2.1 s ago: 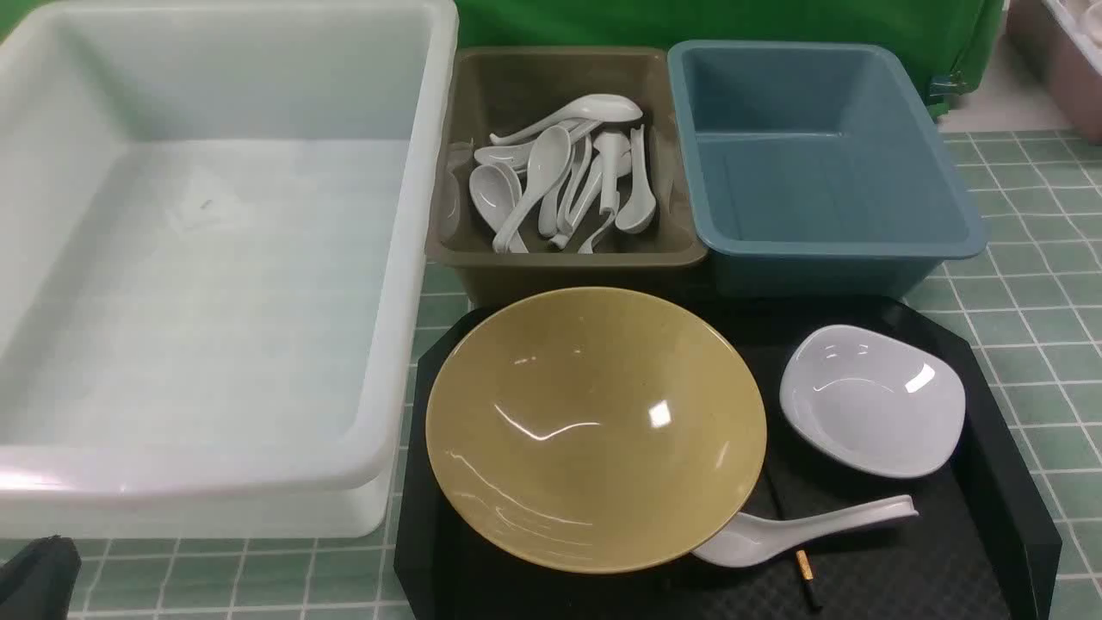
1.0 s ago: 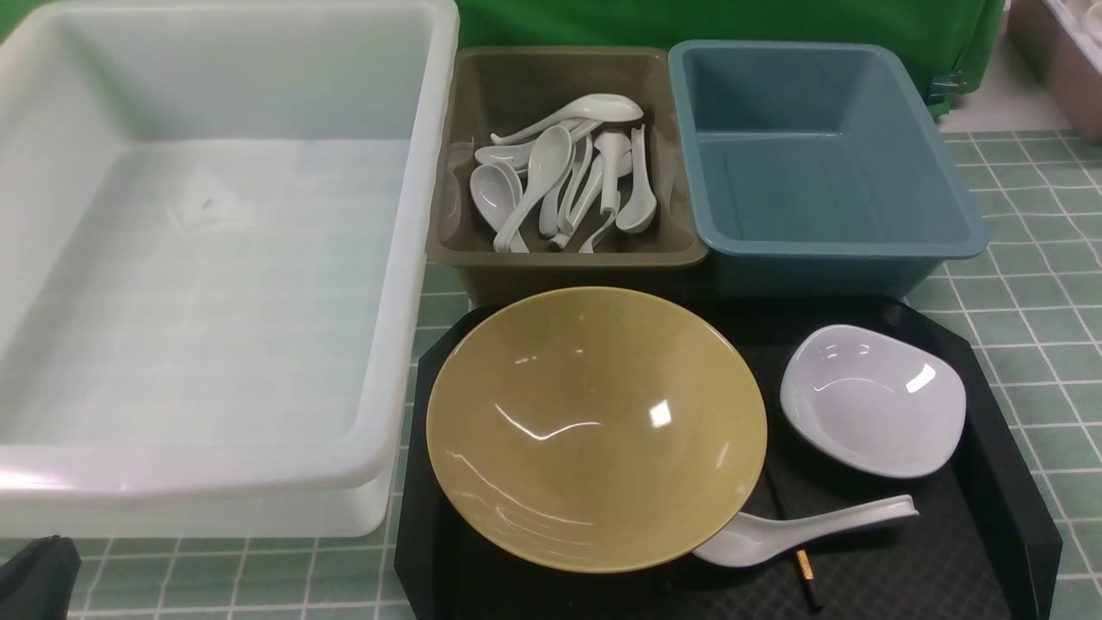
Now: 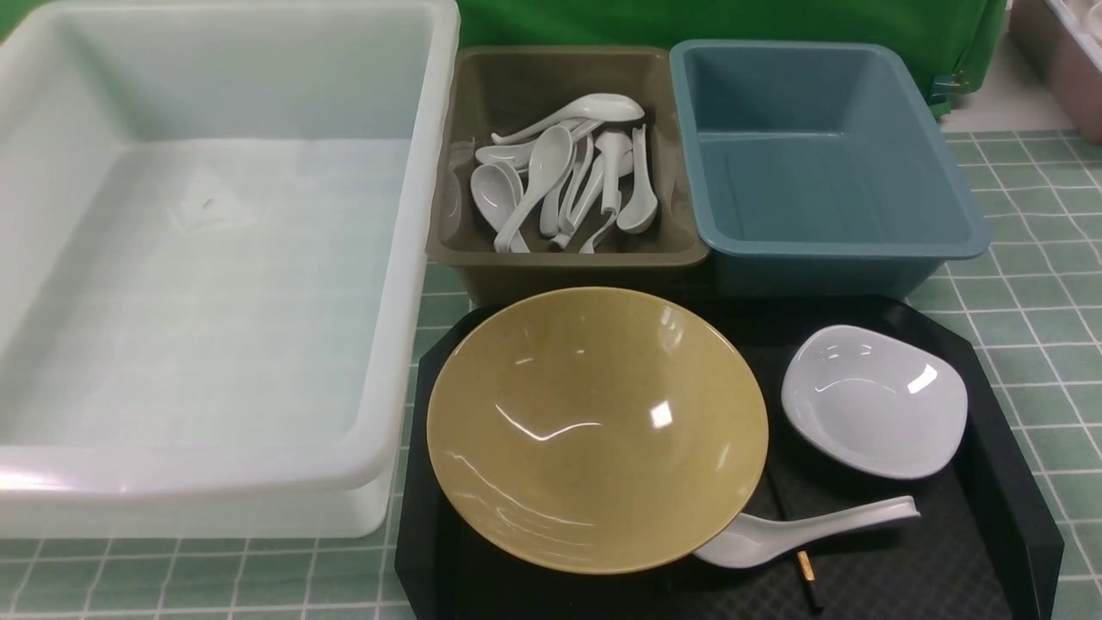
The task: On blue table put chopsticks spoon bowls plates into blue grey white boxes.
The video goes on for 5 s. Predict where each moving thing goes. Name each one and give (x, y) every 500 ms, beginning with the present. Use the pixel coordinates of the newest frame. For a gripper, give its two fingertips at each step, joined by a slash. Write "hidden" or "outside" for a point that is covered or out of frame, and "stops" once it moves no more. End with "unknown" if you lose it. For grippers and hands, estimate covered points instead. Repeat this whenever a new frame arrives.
large yellow bowl: (596, 429) (596, 429) (596, 429) (596, 429) (615, 430) (644, 431) (644, 431) (658, 438) (679, 411) (501, 255) (228, 152)
robot's left gripper: outside outside (192, 179)/(192, 179) (674, 354)/(674, 354) (708, 446)/(709, 446) (658, 291)/(680, 306) (518, 314)/(566, 345) (542, 371)/(585, 401) (566, 372)/(577, 379) (528, 155)/(528, 155) outside
robot's right gripper: outside outside outside (1070, 568)/(1076, 566) (1056, 512)/(1062, 510) stops

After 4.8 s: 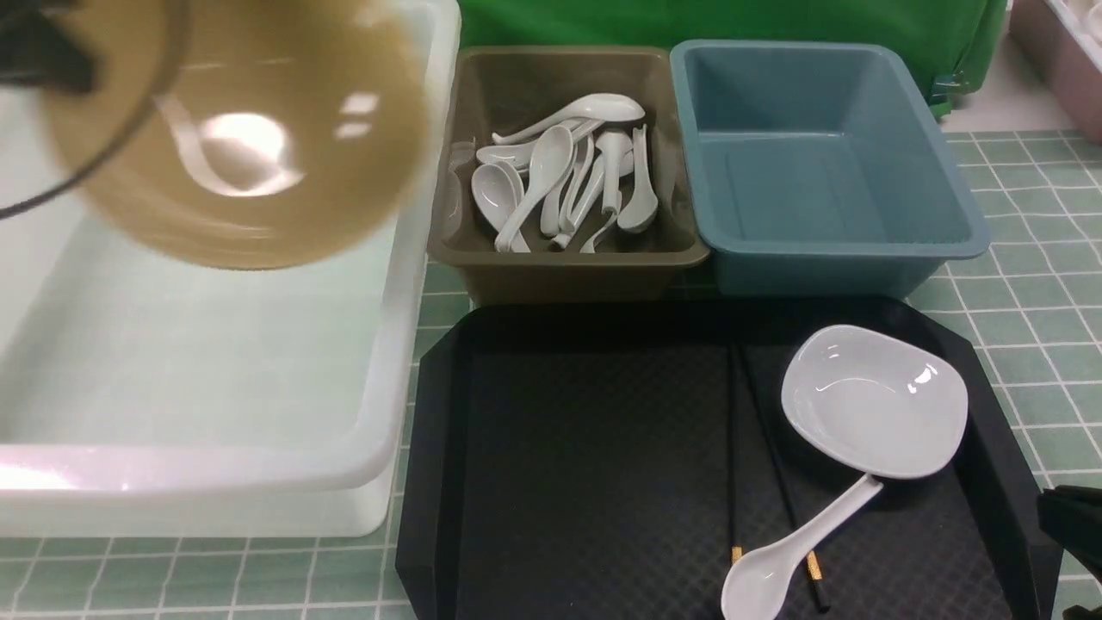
large yellow bowl: (234, 107) (218, 219) (208, 286) (195, 290) (110, 322) (84, 332) stops
small white dish: (873, 400) (873, 400) (873, 400) (873, 400) (873, 400) (873, 400) (873, 400) (851, 407) (837, 403) (809, 402) (795, 410)
robot's left gripper: (67, 70)/(67, 70) (48, 289)/(51, 287) (25, 311)/(87, 286) (168, 291)/(193, 285) outside/(1, 373) (93, 117)/(111, 115) (50, 322)/(71, 328) (18, 498)/(19, 498) (13, 479)/(13, 479) (7, 473)/(7, 473) (6, 472)/(6, 473)
robot's right gripper: (1050, 513)/(1066, 506) (1048, 506)/(1067, 499) (1047, 506)/(1068, 498) (1047, 506)/(1069, 497) (1045, 507)/(1070, 496) (1018, 526)/(1072, 512) (879, 374)/(931, 350) (752, 400)/(756, 397) (857, 362)/(901, 338) (862, 405)/(867, 403) (857, 368)/(873, 363)

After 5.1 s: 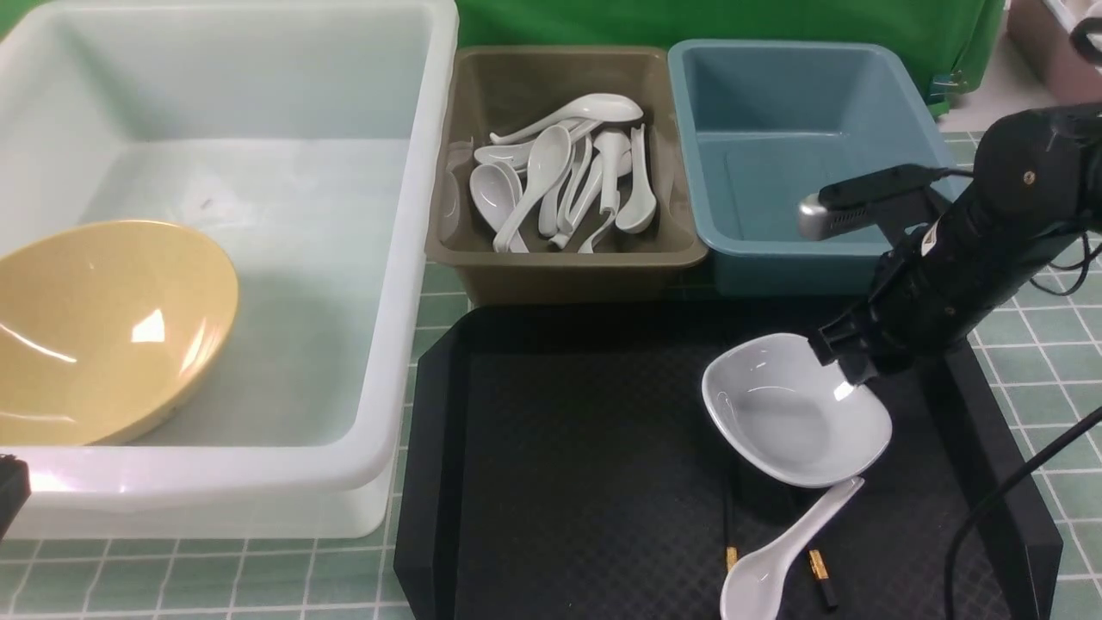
small white dish: (796, 410) (744, 417) (542, 117) (279, 327) (293, 374) stops
white soup spoon: (785, 553) (783, 549) (777, 536) (777, 536) (777, 536) (777, 536) (777, 536) (763, 518) (751, 505) (722, 492) (696, 491)
black chopstick with gold band: (783, 477) (787, 477) (818, 470) (818, 470) (818, 470) (818, 470) (818, 470) (789, 465) (782, 467) (759, 470) (739, 475)
black chopstick with gold band: (730, 470) (732, 470) (783, 460) (783, 460) (783, 460) (783, 460) (783, 460) (744, 448) (665, 439) (646, 451) (633, 463)
robot's left gripper: (6, 472)/(6, 473) (4, 467)/(4, 468) outside outside outside outside (8, 416)/(9, 416) (18, 410)/(18, 410) stops
robot's right gripper: (847, 372)/(874, 363) (796, 383)/(808, 380) (583, 58)/(592, 54) (307, 262)/(311, 253) (295, 311)/(313, 282) outside (864, 342)/(910, 324) (780, 495)/(815, 486) (751, 452)/(783, 448) (731, 489)/(766, 485) (683, 503)/(711, 493)

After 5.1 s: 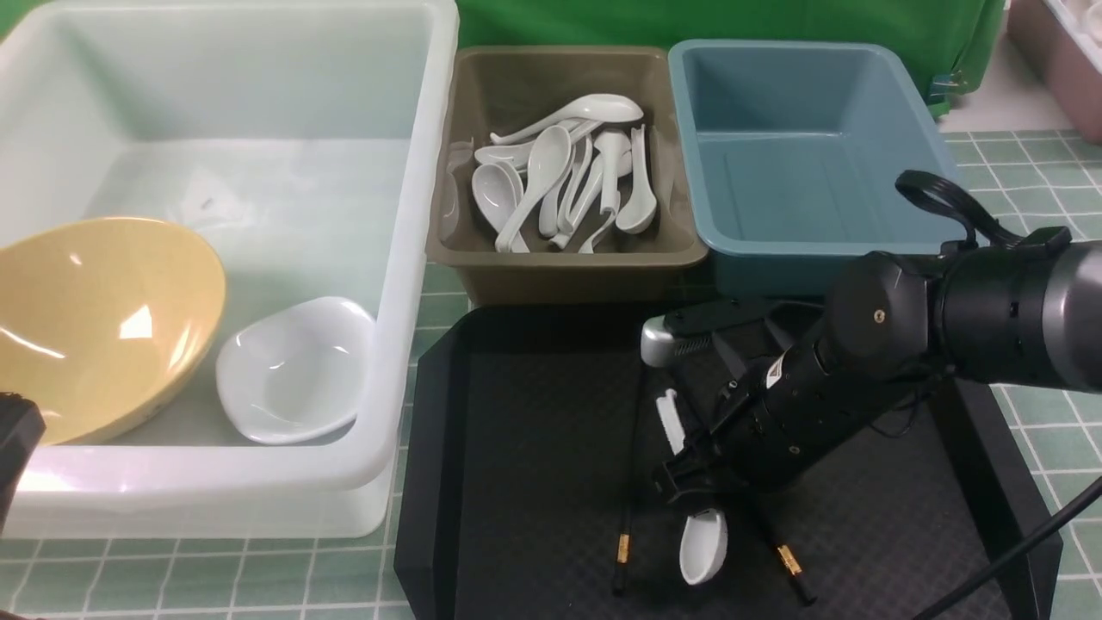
white soup spoon: (692, 491) (645, 316) (581, 113) (567, 170) (565, 189) stops
black chopstick with gold band: (737, 475) (732, 472) (732, 472) (732, 472) (740, 470) (752, 468) (764, 465) (781, 343) (798, 212) (815, 81) (794, 145)
black chopstick with gold band: (632, 465) (604, 473) stops
robot's right gripper: (687, 505)/(709, 497) (659, 353)/(670, 347) (575, 79)/(590, 70) (678, 257)/(704, 242) (705, 476)/(723, 462) (704, 481)/(724, 466) (721, 480)/(751, 455) (746, 472)/(766, 454) (741, 362)/(747, 356) (804, 86)/(820, 82) (751, 308)/(788, 300)

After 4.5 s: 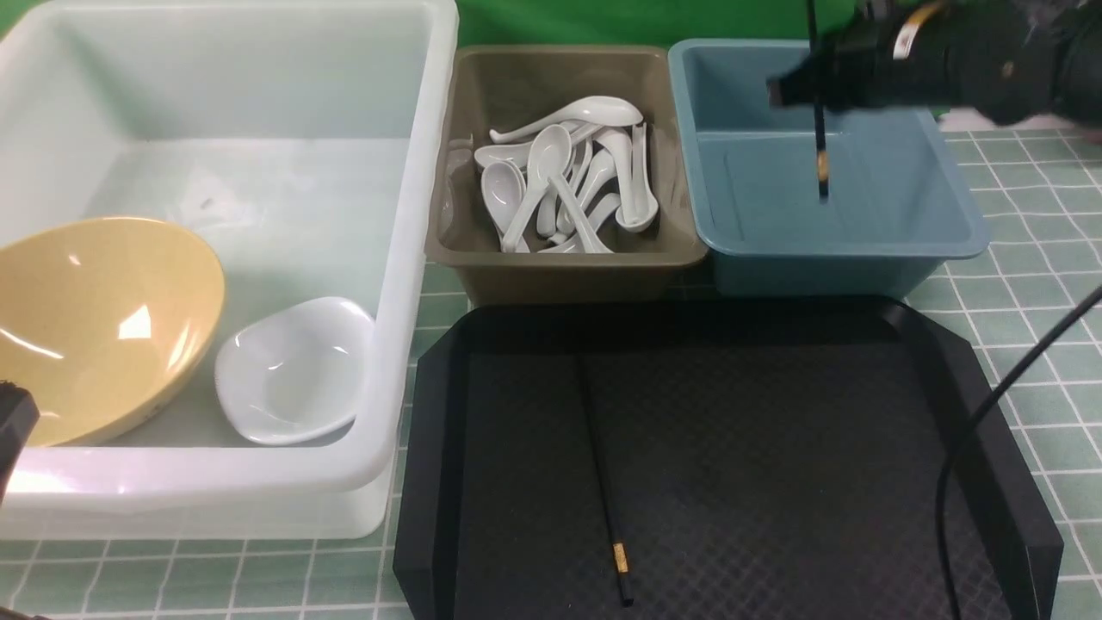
black chopstick with gold band: (816, 72) (793, 150) (778, 200) stops
black chopstick with gold band: (603, 474) (603, 474) (599, 477) (626, 441) (721, 318) (816, 194) (853, 145) stops
robot's right gripper: (804, 99)/(822, 96) (744, 319)/(782, 310) (570, 488)/(601, 464) (615, 475)/(621, 468) outside (859, 60)/(888, 51) (852, 344)/(855, 340) (899, 502)/(901, 494) outside outside outside

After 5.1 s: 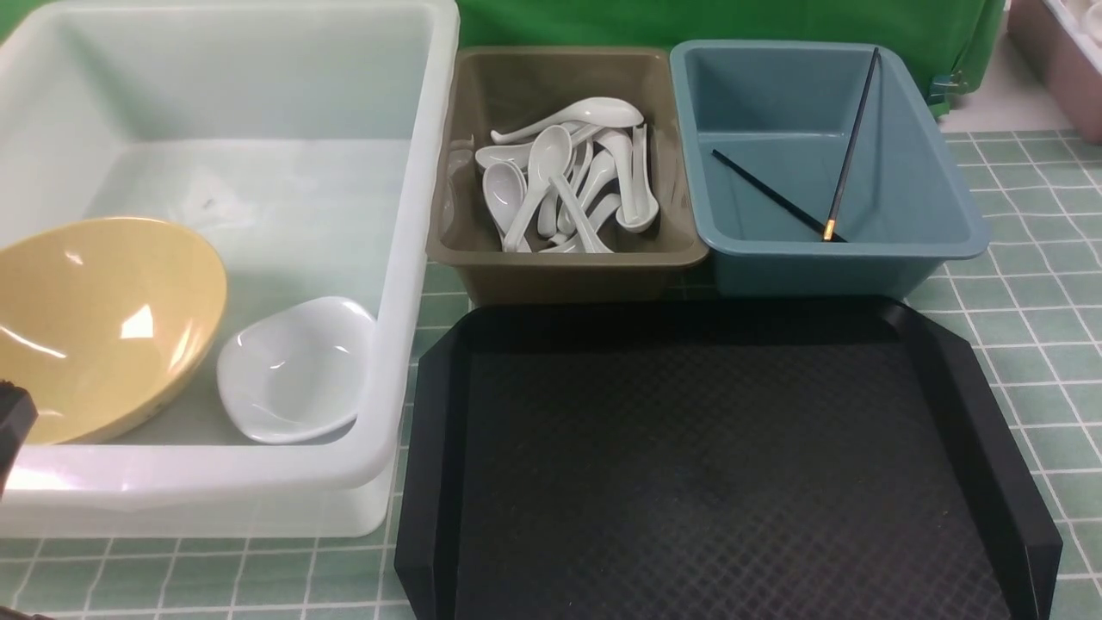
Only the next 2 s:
robot's left gripper: (9, 397)/(10, 397) (3, 417)/(3, 418) (75, 550)/(75, 550) (85, 556)/(86, 556) (85, 556)/(86, 556)

